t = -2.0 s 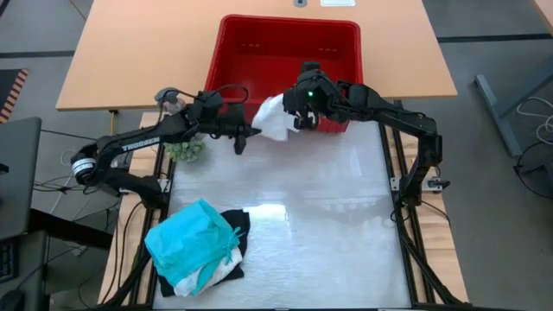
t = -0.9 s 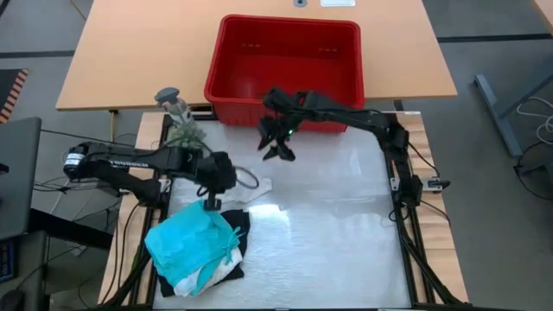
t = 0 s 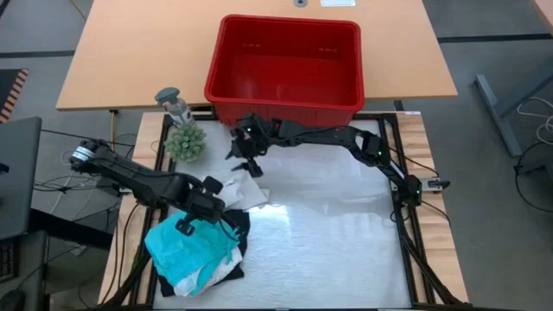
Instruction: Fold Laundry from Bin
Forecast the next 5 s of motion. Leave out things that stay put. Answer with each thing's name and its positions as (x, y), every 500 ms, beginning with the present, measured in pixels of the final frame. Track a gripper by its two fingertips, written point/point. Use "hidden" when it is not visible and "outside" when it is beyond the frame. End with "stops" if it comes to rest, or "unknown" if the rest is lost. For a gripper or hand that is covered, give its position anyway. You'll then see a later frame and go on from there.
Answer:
white shorts: (233, 191) (233, 191) (231, 192) (231, 192) (231, 192) (231, 192) (231, 194) (229, 194) (229, 194) (239, 187) (261, 170)
robot's left gripper: (209, 211)/(209, 211) (210, 198)/(210, 198) (206, 187)/(206, 187) (206, 187)/(206, 187) (214, 194)/(214, 194) (226, 187)/(226, 187) (219, 179)/(219, 179) (218, 178)/(218, 178) (219, 174)/(219, 174) (219, 175)/(219, 175) (236, 164)/(236, 164)
robot's right gripper: (231, 171)/(225, 159) (238, 181)/(233, 170) (242, 219)/(233, 208) (252, 200)/(244, 190) (241, 154)/(240, 143) (227, 168)/(225, 157) (242, 196)/(237, 187) (242, 198)/(236, 188) (240, 200)/(239, 200) (258, 165)/(258, 165) (285, 135)/(285, 134)

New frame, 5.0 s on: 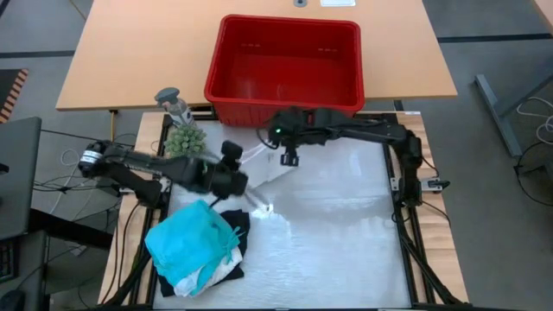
white shorts: (261, 170) (272, 133) (281, 159) (290, 202) (292, 203) (290, 192) stops
robot's left gripper: (236, 164)/(236, 164) (246, 116)/(246, 116) (252, 157)/(252, 157) (259, 190)/(259, 190) (259, 182)/(259, 182) (260, 162)/(260, 163) (262, 157)/(264, 166) (278, 146)/(281, 154) (291, 130)/(292, 140) (281, 116)/(283, 127) (282, 162)/(281, 169)
robot's right gripper: (285, 135)/(285, 134) (315, 106)/(315, 105) (321, 132)/(321, 132) (318, 178)/(318, 178) (316, 171)/(316, 171) (306, 156)/(309, 152) (301, 157)/(309, 146) (295, 158)/(299, 143) (339, 146)/(342, 128) (348, 144)/(356, 133) (315, 160)/(326, 159)

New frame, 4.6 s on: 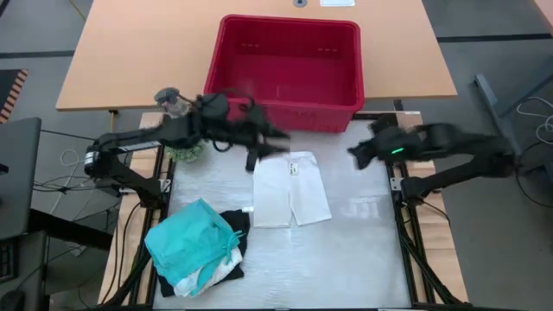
robot's left gripper: (290, 136)/(289, 146) (277, 161)/(277, 168) (269, 158)/(270, 164) (276, 164)/(278, 168) (271, 165)/(274, 168) (270, 170)/(273, 173) (270, 171)/(273, 175) (271, 176)/(274, 180) (277, 183)/(280, 186) (282, 182)/(285, 185) (284, 182)/(286, 185)
robot's right gripper: (346, 152)/(357, 145) (310, 156)/(322, 155) (300, 159)/(312, 157) (309, 154)/(321, 151) (315, 154)/(327, 150) (312, 156)/(325, 153) (310, 164)/(319, 162) (310, 161)/(311, 161) (301, 161)/(302, 161) (288, 162)/(288, 162) (285, 167)/(286, 167)

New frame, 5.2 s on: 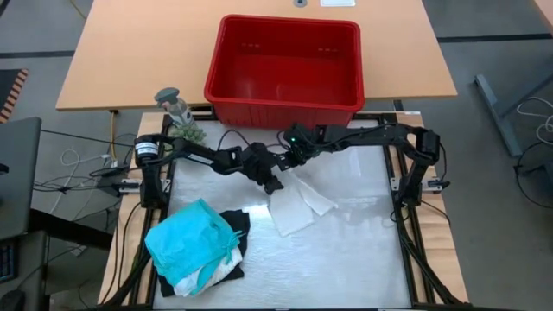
white shorts: (296, 195) (296, 195) (296, 194) (297, 195) (302, 196) (300, 195) (299, 194) (296, 197) (293, 202) (293, 205) (296, 207)
robot's left gripper: (282, 184)/(284, 186) (268, 170)/(270, 174) (274, 191)/(274, 192) (282, 205)/(282, 205) (297, 211)/(297, 211) (282, 205)/(282, 205) (264, 190)/(264, 190) (267, 195)/(267, 195) (271, 195)/(271, 195) (271, 195)/(271, 195) (279, 185)/(279, 185)
robot's right gripper: (284, 165)/(284, 165) (283, 164)/(284, 164) (284, 161)/(285, 161) (288, 163)/(288, 163) (289, 165)/(289, 165) (290, 161)/(291, 160) (290, 161)/(291, 161) (286, 168)/(287, 168) (277, 189)/(277, 189) (277, 196)/(277, 195) (276, 196)/(277, 196)

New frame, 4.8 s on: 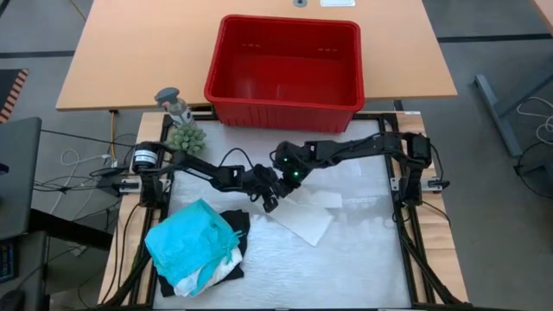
white shorts: (296, 206) (294, 207) (292, 208) (290, 209) (288, 212) (286, 214) (283, 213) stops
robot's left gripper: (279, 189)/(279, 189) (263, 189)/(263, 189) (251, 205)/(251, 205) (261, 209)/(261, 209) (261, 206)/(261, 206) (243, 200)/(243, 200) (245, 178)/(245, 178) (244, 173)/(244, 173) (248, 174)/(248, 174) (249, 172)/(249, 172) (252, 184)/(252, 184)
robot's right gripper: (276, 197)/(277, 197) (275, 195)/(275, 195) (275, 194)/(276, 194) (272, 195)/(273, 195) (266, 211)/(266, 211) (263, 205)/(263, 205) (258, 202)/(259, 201) (255, 208)/(258, 201) (308, 208)/(309, 195) (318, 208)/(318, 196) (310, 213)/(309, 200)

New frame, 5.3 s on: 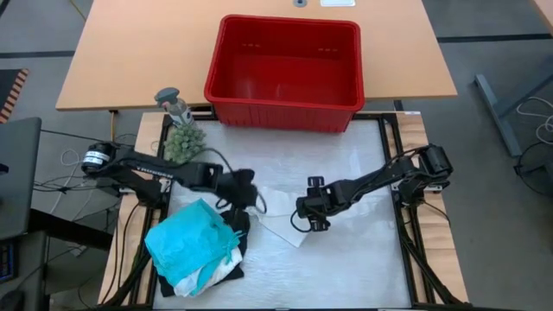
robot's left gripper: (255, 205)/(255, 205) (253, 216)/(250, 221) (257, 202)/(252, 212) (256, 200)/(255, 204) (256, 201)/(256, 201) (258, 197)/(258, 197) (259, 196)/(259, 196) (266, 189)/(266, 189) (267, 179)/(267, 179) stops
robot's right gripper: (309, 211)/(308, 199) (309, 212)/(308, 200) (310, 212)/(309, 200) (315, 216)/(313, 204) (313, 212)/(313, 205) (315, 214)/(315, 213) (316, 212)/(317, 198) (312, 207)/(312, 197) (313, 208)/(314, 204) (315, 214)/(316, 201) (318, 212)/(318, 209)

